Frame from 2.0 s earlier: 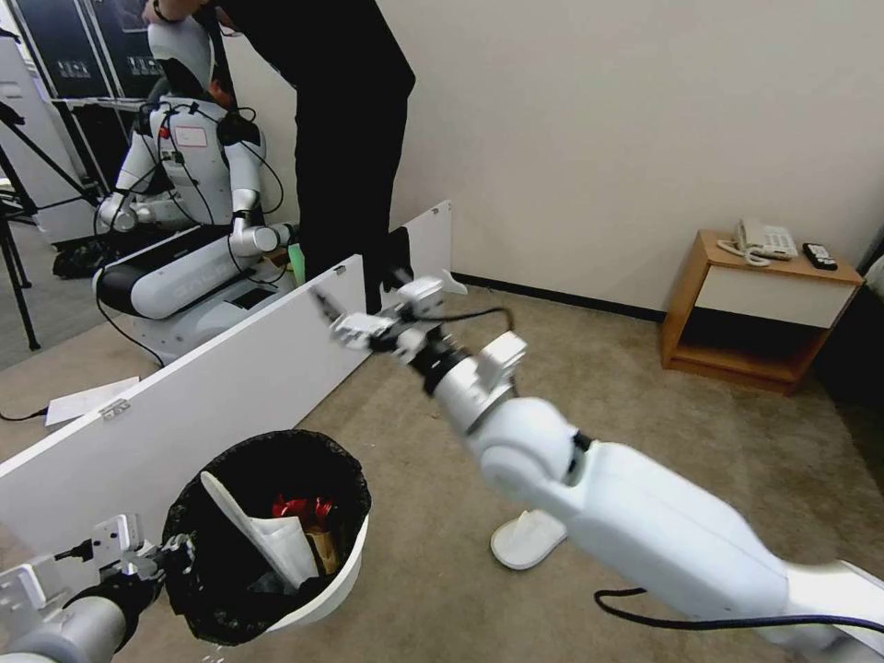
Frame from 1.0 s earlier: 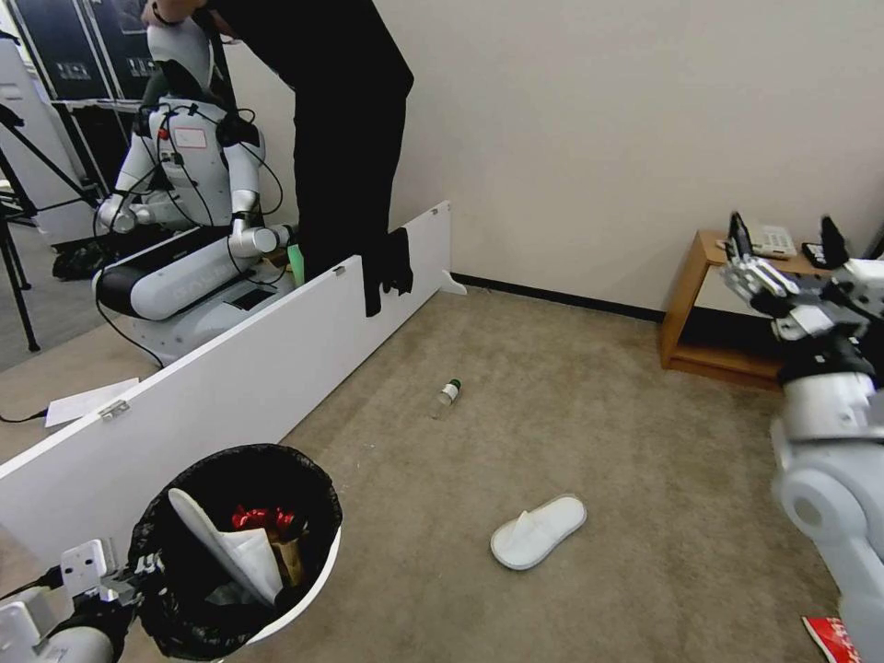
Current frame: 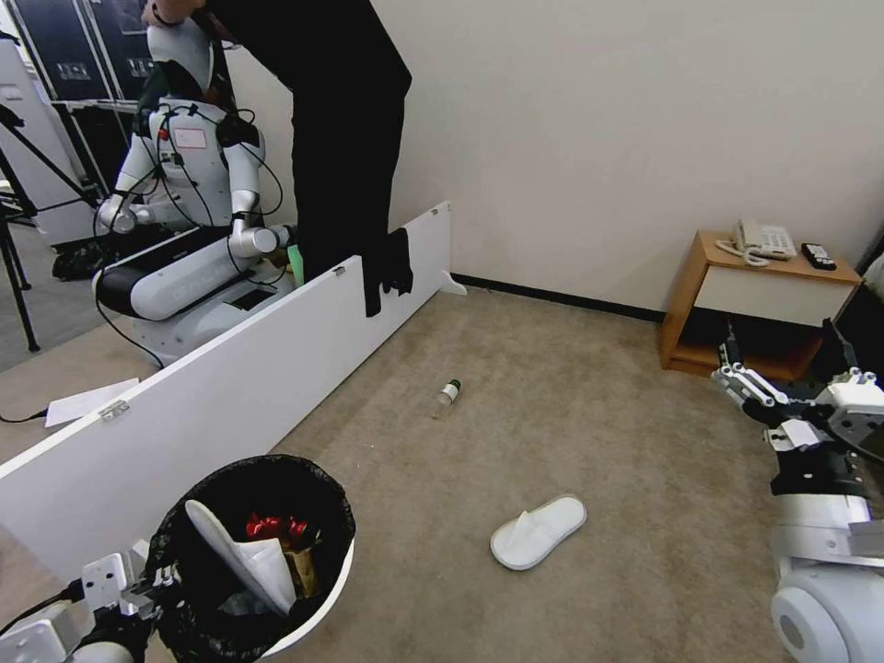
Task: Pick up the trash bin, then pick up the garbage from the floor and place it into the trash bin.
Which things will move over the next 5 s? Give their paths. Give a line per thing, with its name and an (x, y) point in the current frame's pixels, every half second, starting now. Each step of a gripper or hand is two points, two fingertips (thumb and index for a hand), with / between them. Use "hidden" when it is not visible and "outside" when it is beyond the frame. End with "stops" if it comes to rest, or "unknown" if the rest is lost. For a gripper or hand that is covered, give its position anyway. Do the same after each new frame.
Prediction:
white slipper: (537, 533) (537, 533) (537, 533) (524, 530) (492, 524) (486, 524) (486, 524) (485, 532) (488, 546) stops
flattened red paper cup: hidden hidden hidden hidden (772, 597) hidden hidden hidden hidden hidden (797, 631)
human hand on the right: (152, 17)/(144, 22) (152, 17)/(144, 22) (150, 17)/(142, 22) (120, 15)/(110, 20) (35, 12)/(24, 17) (16, 11)/(6, 17) (17, 11)/(7, 17) (9, 9)/(1, 14) stops
robot's right gripper: (828, 329)/(730, 325) (824, 345)/(725, 340) (787, 355)/(693, 352) (779, 355)/(687, 352) (770, 357)/(680, 354) (759, 359)/(672, 356) (750, 362)/(665, 359) (751, 362)/(666, 360) (751, 363)/(665, 362) (742, 365)/(658, 364) (638, 388)/(573, 393)

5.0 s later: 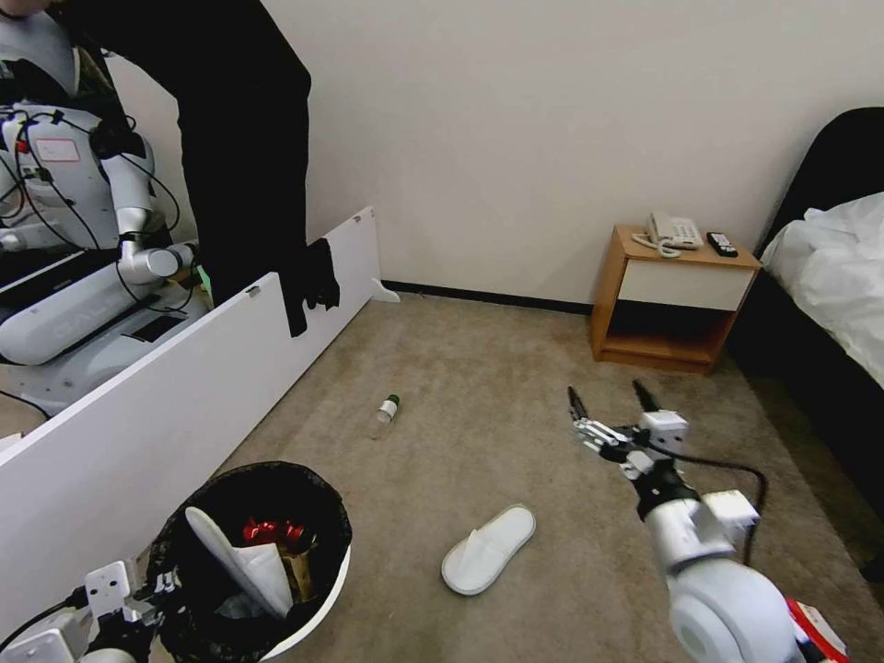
white trash bin with black liner: (249, 568) (248, 571) (245, 573) (243, 578) (241, 582) stops
robot's left gripper: (173, 562)/(175, 561) (174, 568)/(176, 567) (172, 565)/(174, 565) (171, 569)/(172, 568) (169, 574)/(171, 573) (167, 579)/(168, 578) stops
robot's right gripper: (638, 388)/(573, 393) (556, 420)/(502, 424) (531, 459)/(480, 459) (514, 503)/(465, 493) (486, 528)/(442, 510) (496, 533)/(454, 513) (503, 550)/(461, 531) (500, 563)/(457, 546) (491, 559)/(449, 545) (497, 561)/(465, 551) (502, 567)/(479, 560)

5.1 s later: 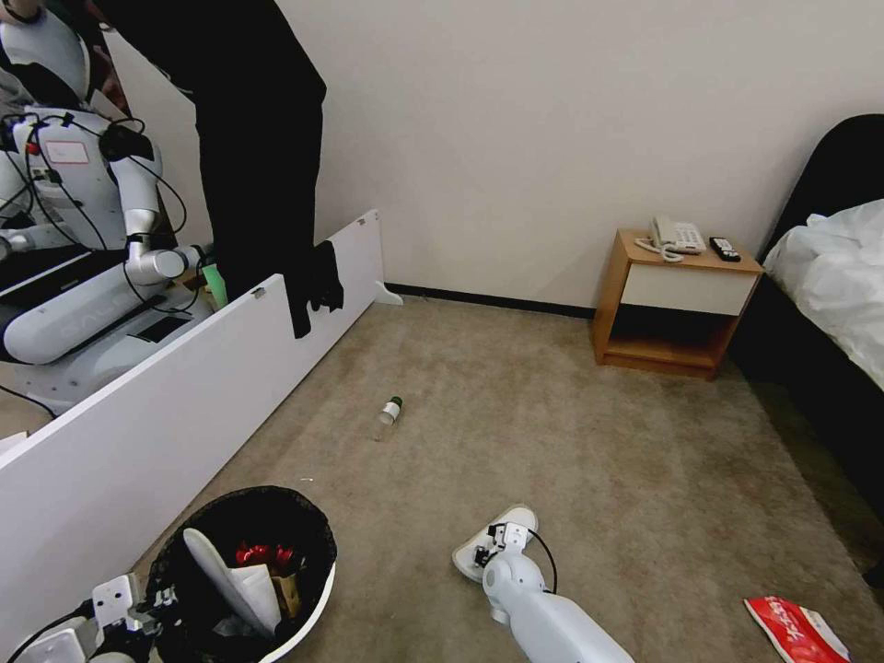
white trash bin with black liner: (240, 587) (245, 587) (253, 584) (274, 575) (283, 568) (285, 557) (282, 551) stops
white slipper: (495, 544) (502, 553) (501, 547) (526, 442) (508, 319) (408, 283) (322, 329) (304, 402) (283, 450) (275, 465) (279, 478)
human hand on the right: outside outside outside outside outside outside outside (14, 7)/(3, 11) (55, 37)/(43, 36) (68, 46)/(55, 41) (81, 47)/(68, 43)
robot's left gripper: (170, 582)/(172, 581) (174, 580)/(175, 579) (184, 579)/(185, 578) (206, 569)/(207, 568) (215, 560)/(216, 559) (216, 542)/(217, 542) (211, 536)/(213, 535) (213, 531)/(215, 531) stops
robot's right gripper: (500, 568)/(482, 563) (497, 570)/(497, 570) (496, 545)/(496, 545) (523, 446)/(523, 446) (504, 331)/(504, 331) (403, 286)/(403, 286) (326, 359)/(325, 359) (316, 420)/(316, 420) (297, 467)/(296, 467) (287, 481)/(286, 482) (291, 494)/(290, 494)

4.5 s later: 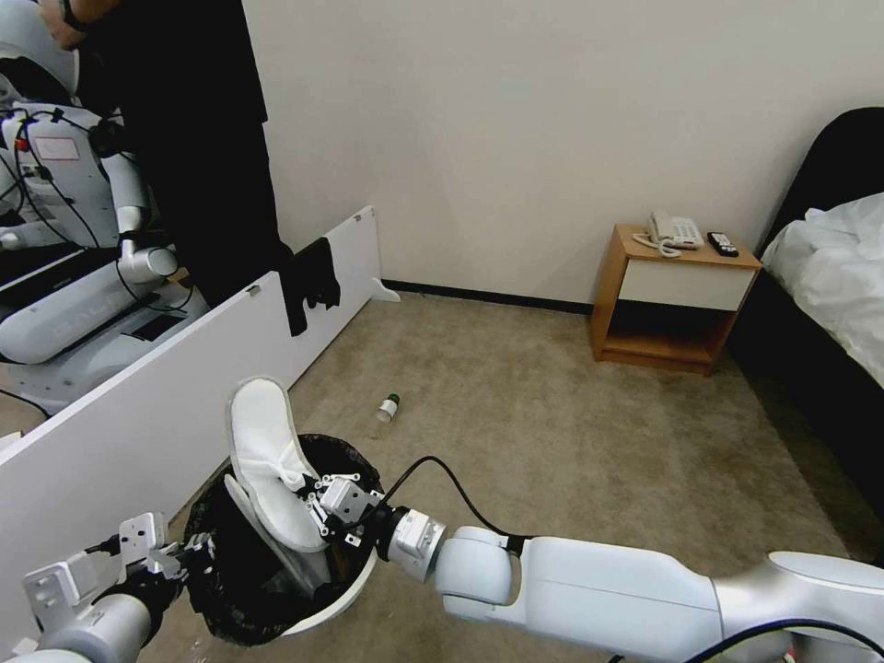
white trash bin with black liner: (283, 541) (284, 547) (285, 552) (286, 554) (285, 552) (282, 547) (278, 546) (276, 548) (273, 553) (276, 559) (281, 566)
white slipper: (275, 465) (279, 478) (282, 491) (284, 495) (281, 485) (278, 480) (274, 487) (273, 491) (271, 495) (275, 503) (281, 511)
human hand on the right: (68, 46)/(55, 41) (81, 47)/(68, 43) (94, 49)/(81, 45) (100, 50)/(86, 45) (96, 51)/(81, 43) (93, 52)/(78, 43) (88, 49)/(74, 40) (95, 42)/(81, 36) (127, 56)/(115, 47) (183, 77)/(178, 73) (244, 99)/(248, 103)
robot's left gripper: (216, 526)/(217, 526) (216, 526)/(218, 525) (218, 527)/(220, 526) (217, 526)/(219, 526) (216, 528)/(218, 528) (213, 528)/(215, 527) (209, 533)/(210, 532) (207, 535)/(209, 534) (203, 540)/(205, 539) (201, 554)/(202, 553) (208, 554)/(209, 553)
robot's right gripper: (287, 481)/(286, 482) (291, 494)/(290, 494) (298, 505)/(298, 505) (301, 500)/(291, 516) (310, 476)/(275, 529) (319, 467)/(277, 529) (317, 446)/(272, 506) (281, 404)/(227, 466) (351, 293)/(291, 336) (613, 202)/(552, 207) (869, 193)/(782, 184)

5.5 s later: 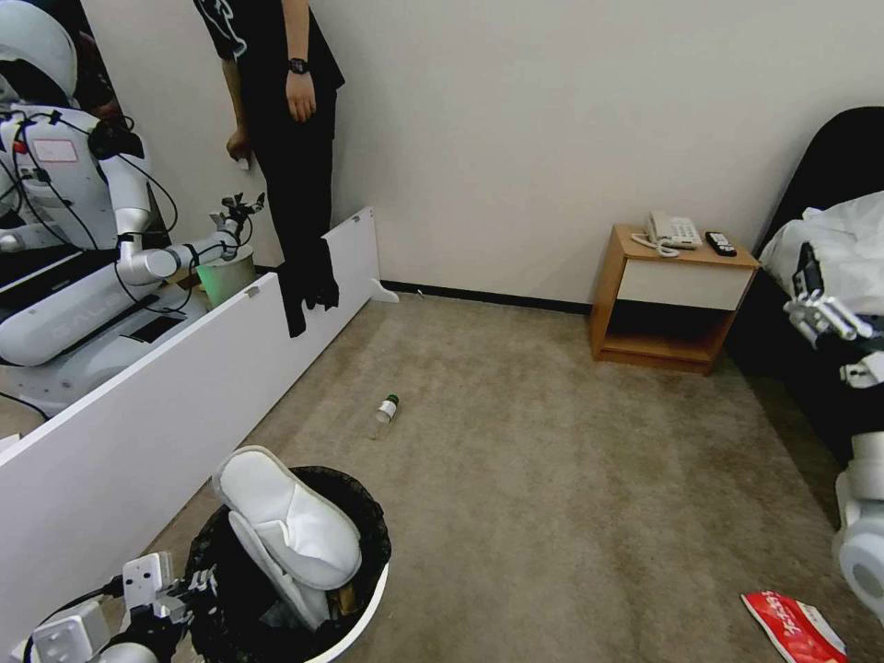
flattened red paper cup: (797, 631) (756, 606) (677, 557) (624, 531) (603, 522) (603, 526) (610, 544) (620, 570) stops
human hand on the left: (247, 162)/(236, 159) (202, 166)/(188, 163) (84, 175)/(68, 173) outside outside outside outside outside outside outside outside
human hand on the right: (290, 113)/(300, 122) (272, 102)/(286, 112) (156, 106)/(170, 117) (53, 111)/(70, 123) (10, 114)/(30, 126) (9, 115)/(28, 128) (5, 118)/(18, 130) (0, 122)/(3, 133) outside outside outside
robot's right gripper: outside/(807, 258) (842, 307)/(750, 302) (825, 317)/(736, 311) (816, 321)/(724, 317) (799, 327)/(707, 324) (791, 330)/(700, 329) (790, 332)/(700, 331) (786, 334)/(696, 333) (780, 334)/(692, 333) (715, 415)/(644, 416) (639, 492)/(580, 501)

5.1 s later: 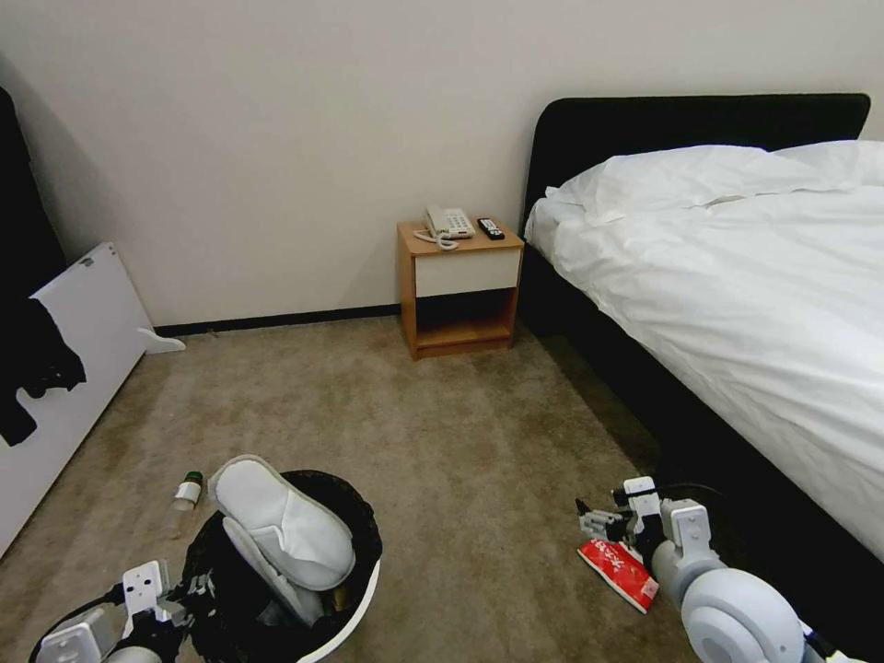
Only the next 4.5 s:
robot's right gripper: (637, 498)/(579, 509) (651, 536)/(595, 548) (680, 565)/(624, 572) (678, 565)/(623, 567) (676, 566)/(624, 570) (676, 573)/(626, 578) (652, 561)/(605, 567) (648, 550)/(602, 557) (649, 561)/(617, 567) (633, 570)/(627, 571)

